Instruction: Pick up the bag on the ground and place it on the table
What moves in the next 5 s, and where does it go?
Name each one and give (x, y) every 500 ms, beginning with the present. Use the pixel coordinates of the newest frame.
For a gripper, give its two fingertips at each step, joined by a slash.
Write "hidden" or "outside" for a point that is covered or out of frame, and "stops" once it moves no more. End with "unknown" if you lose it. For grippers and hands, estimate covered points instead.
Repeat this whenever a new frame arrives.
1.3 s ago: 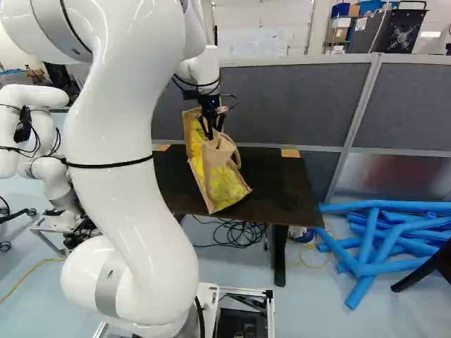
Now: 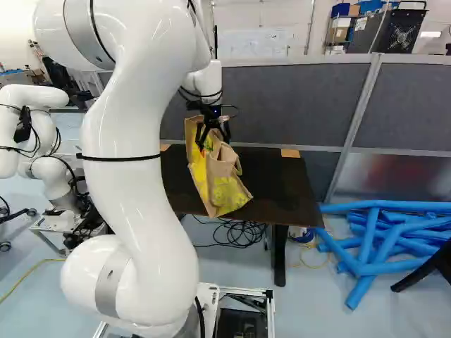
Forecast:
yellow and tan tote bag: (216, 170) (216, 170) (216, 170) (216, 170) (216, 170) (217, 166) (219, 159) (222, 149) (225, 141) (228, 137) (229, 134)
black gripper with orange fingertips: (202, 152)/(228, 148) (196, 149)/(230, 146) (192, 142)/(228, 142) (196, 138)/(232, 136) (199, 133)/(236, 131) (201, 131)/(237, 129) stops

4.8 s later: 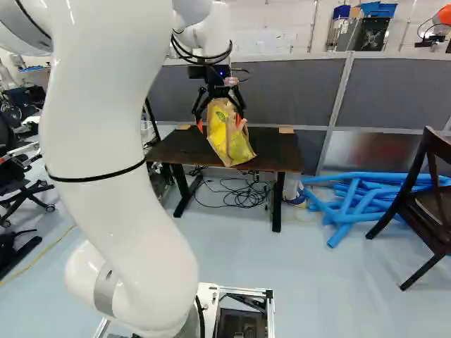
black gripper with orange fingertips: (202, 134)/(237, 127) (202, 134)/(237, 127) (202, 135)/(238, 127) (202, 138)/(238, 130) (204, 142)/(238, 133) (204, 147)/(238, 137) (204, 151)/(236, 141) (203, 154)/(234, 144) (199, 156)/(228, 148) (195, 161)/(221, 153) (188, 167)/(214, 159)

